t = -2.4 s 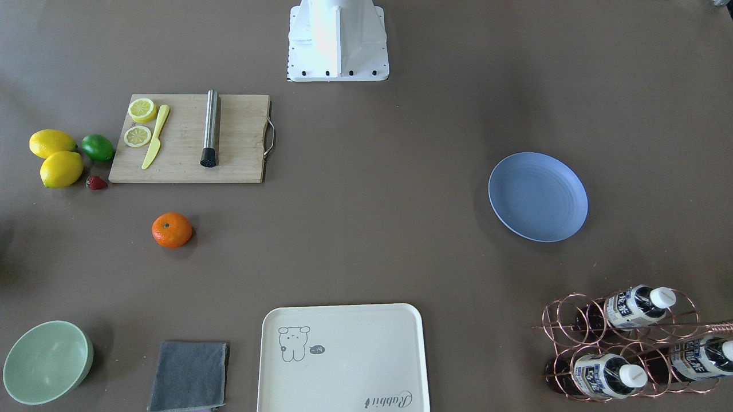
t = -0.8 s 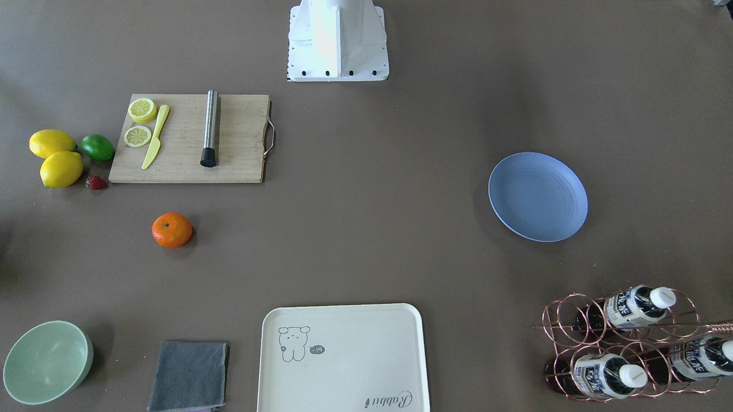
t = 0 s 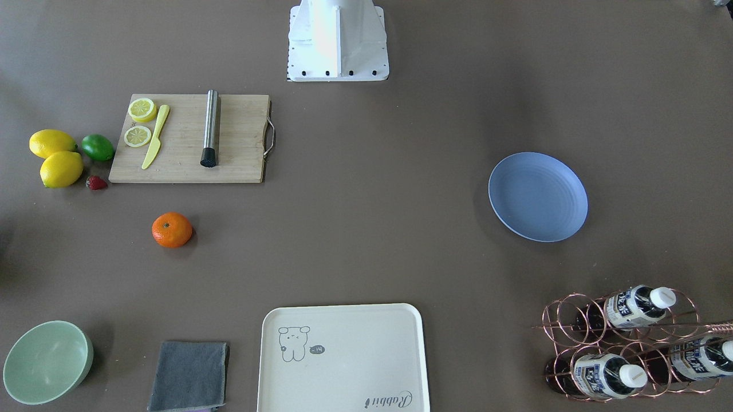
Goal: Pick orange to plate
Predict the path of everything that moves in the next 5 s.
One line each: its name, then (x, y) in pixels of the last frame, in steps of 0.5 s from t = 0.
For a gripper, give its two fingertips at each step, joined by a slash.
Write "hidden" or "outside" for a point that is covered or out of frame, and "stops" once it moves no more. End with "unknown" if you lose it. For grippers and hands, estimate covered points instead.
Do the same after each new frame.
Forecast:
blue plate: (538, 197) (538, 197) (538, 197) (538, 197) (538, 197) (538, 197) (538, 197) (534, 195) (530, 193) (520, 194) (503, 198)
robot's left gripper: outside outside outside outside outside outside/(691, 171) (650, 202)/(613, 187) (595, 212)/(563, 198) (580, 210)/(559, 201) (570, 207)/(568, 206) (573, 213)/(571, 212)

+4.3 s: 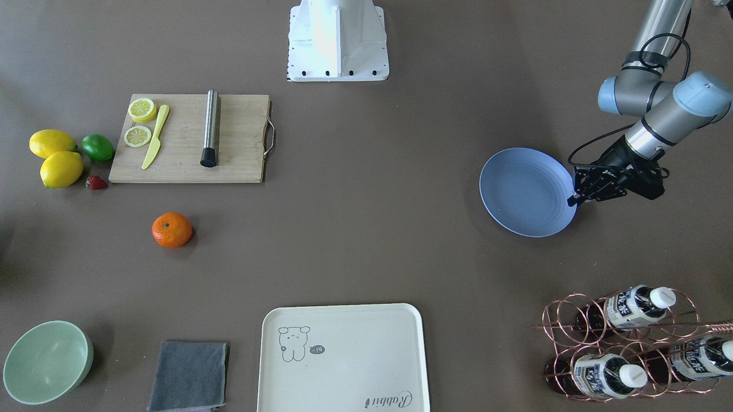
blue plate: (528, 192) (510, 196) (488, 200) (399, 191) (375, 190) (355, 189) (334, 188) (330, 187) stops
robot's left gripper: (568, 206)/(565, 205) (576, 212)/(575, 211) (539, 211)/(537, 211) (450, 201)/(448, 201) (399, 192)/(397, 191) (378, 189)/(376, 189) (379, 192)/(377, 192) (376, 193)/(374, 192) (371, 190)/(370, 190) (379, 190)/(363, 187) (392, 191)/(357, 185)
robot's right gripper: outside outside outside (39, 197)/outside (115, 225)/(67, 223) (163, 228)/(119, 226) (193, 221)/(150, 220) (190, 225)/(147, 223) (189, 226)/(146, 224) (189, 227)/(147, 224) (189, 235)/(149, 233)

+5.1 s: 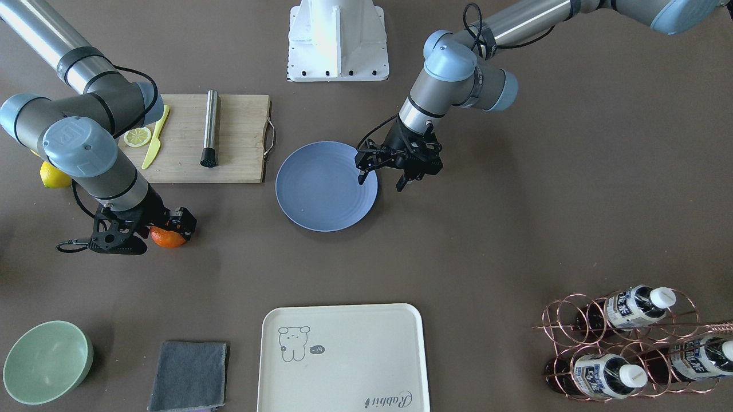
orange: (168, 231) (179, 217) (207, 200) (268, 177) (302, 173) (316, 178) (323, 182) (329, 186) stops
robot's left gripper: (393, 192)/(357, 185) (404, 202)/(367, 194) (447, 224)/(408, 212) (509, 235)/(464, 221) (547, 237)/(501, 225) (575, 238)/(528, 225) (580, 238)/(533, 226) (581, 239)/(535, 227) (598, 231)/(553, 220) (692, 216)/(643, 203) outside/(723, 185)
robot's right gripper: (189, 236)/(150, 234) (193, 229)/(161, 229) (224, 203)/(190, 204) (286, 182)/(253, 182) (329, 177)/(296, 178) (336, 185)/(304, 185) (340, 186)/(309, 185) (347, 188)/(306, 186) (247, 180)/(202, 178) (110, 171)/(59, 174) outside

